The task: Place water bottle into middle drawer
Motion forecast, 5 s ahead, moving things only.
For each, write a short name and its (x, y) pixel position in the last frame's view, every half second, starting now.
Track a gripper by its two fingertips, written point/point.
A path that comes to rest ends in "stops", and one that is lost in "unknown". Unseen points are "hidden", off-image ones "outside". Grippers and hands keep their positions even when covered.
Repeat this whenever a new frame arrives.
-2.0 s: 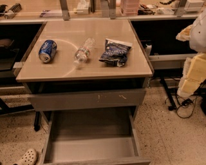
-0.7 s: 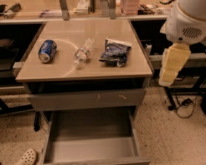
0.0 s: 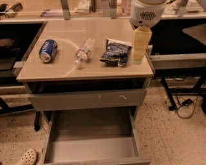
robot gripper with yellow fingers: (137, 63)/(136, 21) (123, 56)/(123, 18) (114, 52)/(116, 15) (103, 47)/(107, 12) (93, 40)/(100, 6) (93, 41)/(100, 7) (93, 43)/(98, 10) (89, 44)/(93, 11) (84, 45)/(87, 13) (85, 47)/(84, 14) (85, 49)/(82, 17)

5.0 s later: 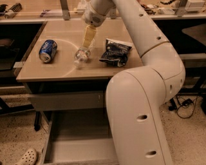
robot gripper with yellow fingers: (85, 49)/(82, 17) (90, 51)/(86, 19) (95, 54)/(89, 24) (95, 55)/(87, 24) (96, 56)/(83, 24) (94, 56)/(81, 23) (92, 56)/(78, 23) (91, 58)/(76, 25) (90, 59)/(74, 27) (90, 61)/(74, 29) (91, 62)/(75, 32)

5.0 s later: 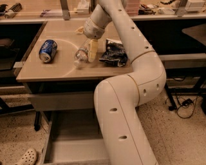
robot gripper with yellow fingers: (91, 62)/(75, 32) (92, 64)/(76, 34) (92, 66)/(75, 36) (88, 64)/(76, 43) (85, 61)/(77, 47) (84, 60)/(78, 48) (84, 60)/(77, 48) (85, 58)/(79, 46) (85, 57)/(81, 44) (85, 58)/(81, 45) (87, 60)/(83, 47)

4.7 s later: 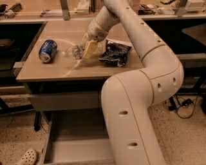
clear plastic water bottle: (83, 51) (85, 54) (87, 60) (91, 67) (94, 73) (96, 78) (95, 87) (91, 95) (87, 98) (86, 108) (84, 121)
robot gripper with yellow fingers: (85, 58)/(81, 45) (87, 61)/(83, 47) (90, 68)/(86, 53) (93, 75)/(89, 59) (96, 82)/(91, 66) (98, 88)/(94, 71) (96, 97)/(92, 80) (92, 105)/(89, 88) (89, 108)/(85, 91) (87, 119)/(85, 102) (83, 132)/(83, 116)

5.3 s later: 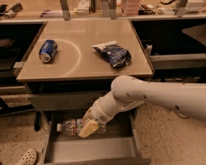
clear plastic water bottle: (82, 127) (82, 128) (83, 130) (83, 131) (84, 133) (85, 136) (86, 138) (89, 138) (90, 139) stops
robot gripper with yellow fingers: (81, 137)/(81, 121) (81, 137)/(82, 122) (82, 139)/(83, 125) (81, 140)/(82, 126) (82, 141)/(83, 129) (82, 143)/(84, 131) (83, 145)/(85, 133) (85, 145)/(87, 134) (86, 146)/(88, 135) stops

